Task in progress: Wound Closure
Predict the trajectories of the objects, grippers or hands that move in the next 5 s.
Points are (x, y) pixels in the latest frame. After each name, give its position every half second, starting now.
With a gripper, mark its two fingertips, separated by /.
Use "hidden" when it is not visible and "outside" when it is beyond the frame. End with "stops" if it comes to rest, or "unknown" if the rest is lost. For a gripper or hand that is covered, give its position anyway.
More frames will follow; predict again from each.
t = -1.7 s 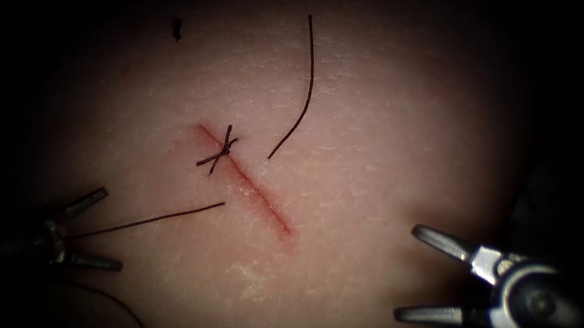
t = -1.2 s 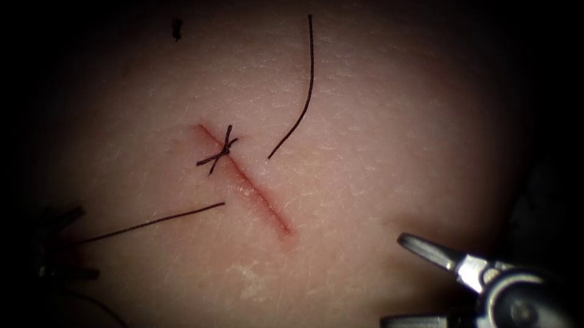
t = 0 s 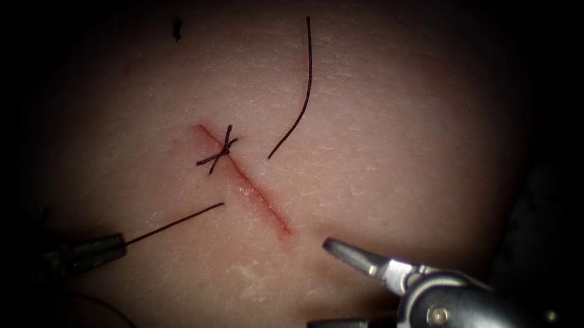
black suture thread: (185, 219) (186, 222) (188, 223) (193, 223) (207, 221) (220, 219) (222, 219) (231, 215) (243, 210) (255, 204) (261, 203)
left gripper: (122, 238)/(125, 250) (143, 236)/(146, 249) (155, 233)/(158, 245) (160, 229)/(165, 251) (129, 202)/(152, 276) (105, 186)/(137, 288) (104, 209)/(115, 246) (124, 225)/(128, 237) (160, 238)/(165, 250) (196, 250)/(201, 263) (195, 245)/(209, 277)
right gripper: (325, 243)/(308, 325) (255, 204)/(236, 274) (200, 202)/(190, 257) (178, 218)/(176, 232) (234, 208)/(233, 221) (284, 200)/(282, 212) (310, 197)/(307, 209) (317, 203)/(309, 228) (312, 215)/(297, 261) (308, 227)/(285, 295) (308, 229)/(286, 294)

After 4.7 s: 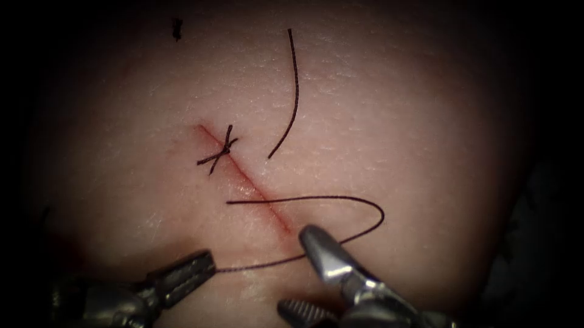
black suture thread: (260, 202) (261, 203) (262, 204) (263, 205) (263, 205) (256, 206) (248, 208) (241, 210) (237, 211) (237, 209) (233, 205)
left gripper: (210, 255)/(215, 269) (185, 239)/(205, 283) (159, 222)/(195, 297) (134, 206)/(185, 312) (165, 244)/(183, 283) (144, 239)/(154, 260) (110, 224)/(117, 240) (79, 211)/(85, 224) (64, 207)/(69, 221) (75, 188)/(81, 203) (119, 174)/(126, 187)
right gripper: (306, 231)/(280, 308) (309, 228)/(290, 284) (312, 224)/(300, 260) (316, 220)/(309, 236) (326, 217)/(320, 234) (322, 222)/(309, 259) (313, 230)/(292, 291) (305, 236)/(283, 304) (293, 219)/(290, 238) (260, 182)/(258, 196) (224, 215)/(224, 228)

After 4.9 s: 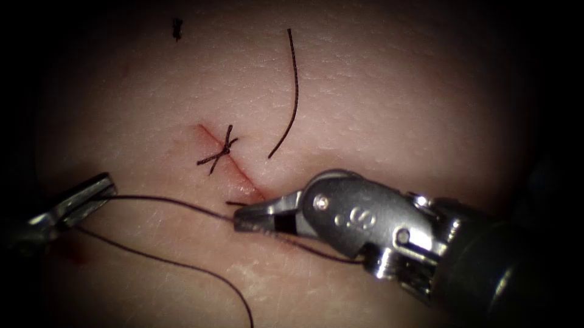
black suture thread: (237, 208) (214, 196) (217, 196) (211, 196) (207, 198) (205, 203) (203, 207) (204, 205) (205, 203) stops
left gripper: (109, 177)/(115, 190) (162, 161)/(169, 174) (185, 200)/(192, 210) (164, 200)/(172, 213) (159, 189)/(167, 204) (179, 160)/(186, 177) (196, 144)/(201, 161) (199, 173)/(204, 189) (202, 203)/(207, 217) (202, 222)/(207, 235) (197, 222)/(201, 236)
right gripper: (235, 213)/(235, 226) (180, 224)/(180, 237) (151, 185)/(149, 200) (181, 156)/(178, 170) (194, 150)/(192, 174) (180, 179)/(182, 230) (173, 197)/(176, 269) (191, 172)/(185, 245) (209, 146)/(194, 221) (232, 124)/(208, 194) (264, 104)/(228, 163)

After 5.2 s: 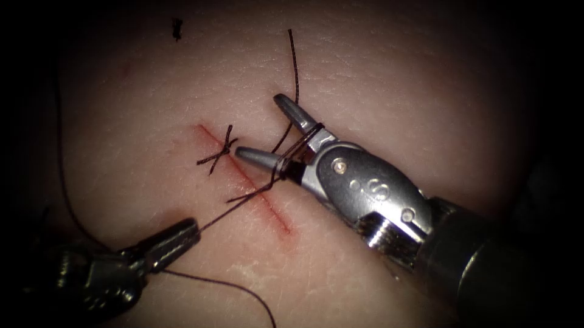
black suture thread: (208, 200) (205, 182) (206, 174) (204, 171) (196, 172) (187, 169) (178, 163) (173, 160) (173, 163) (173, 166) (173, 172)
left gripper: (194, 222)/(199, 237) (218, 160)/(223, 175) (229, 136)/(233, 151) (231, 130)/(236, 145) (209, 122)/(214, 136) (195, 85)/(199, 96) (196, 33)/(200, 41) (196, 2)/(201, 7) outside outside outside
right gripper: (276, 97)/(236, 151) (309, 61)/(266, 103) (306, 50)/(262, 83) (296, 50)/(252, 80) (275, 69)/(252, 85) (249, 115)/(241, 122) (227, 172)/(218, 180) (210, 214)/(200, 222) (197, 231)/(188, 239) (188, 248)/(178, 256) (182, 266)/(172, 274)

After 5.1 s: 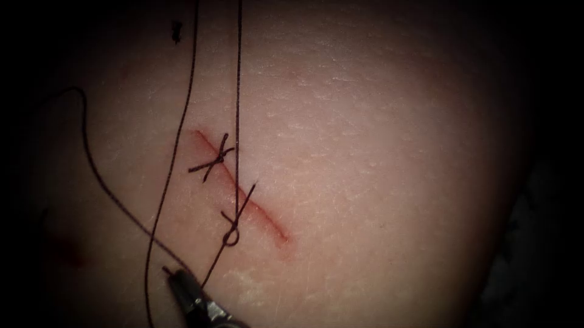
black suture thread: (173, 173) (180, 171) (182, 171) (184, 171) (185, 172) (186, 173) (190, 172) (194, 172) (208, 162) (203, 160) (203, 169)
left gripper: outside outside outside outside outside outside outside outside outside (163, 79)/(168, 93) (180, 145)/(184, 159)
right gripper: (181, 270)/(171, 278) (178, 262)/(168, 271) (176, 271)/(166, 278) (178, 275)/(169, 282) (179, 278)/(169, 286) (177, 281)/(167, 288) outside outside outside (246, 315)/(214, 327) (320, 219)/(285, 272)

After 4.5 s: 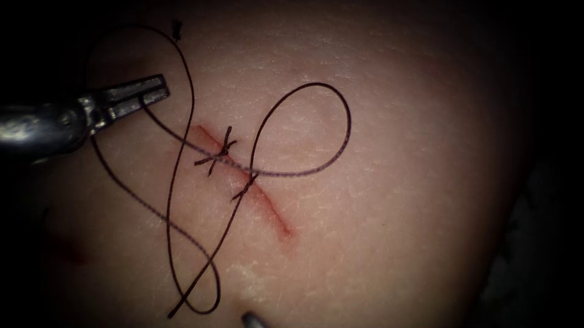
black suture thread: (203, 160) (203, 169) (203, 174) (203, 179) (202, 171) (193, 154) (201, 150) (193, 159) (208, 169) (203, 173) (197, 177)
left gripper: (163, 79)/(168, 93) (180, 145)/(184, 159) (208, 192)/(212, 207) (239, 236)/(243, 251) (260, 233)/(263, 248) (175, 114)/(177, 128) (206, 102)/(208, 118) (259, 167)/(260, 179) (261, 143)/(261, 155) (251, 154)/(251, 165) (241, 165)/(242, 175)
right gripper: (246, 315)/(214, 327) (320, 219)/(285, 272) (290, 184)/(270, 215) (265, 149)/(258, 164) (251, 98)/(243, 115) (239, 60)/(231, 78) (241, 18)/(233, 36) (216, 66)/(214, 83) (233, 178)/(236, 192) (239, 197)/(243, 209) (246, 216)/(250, 226)

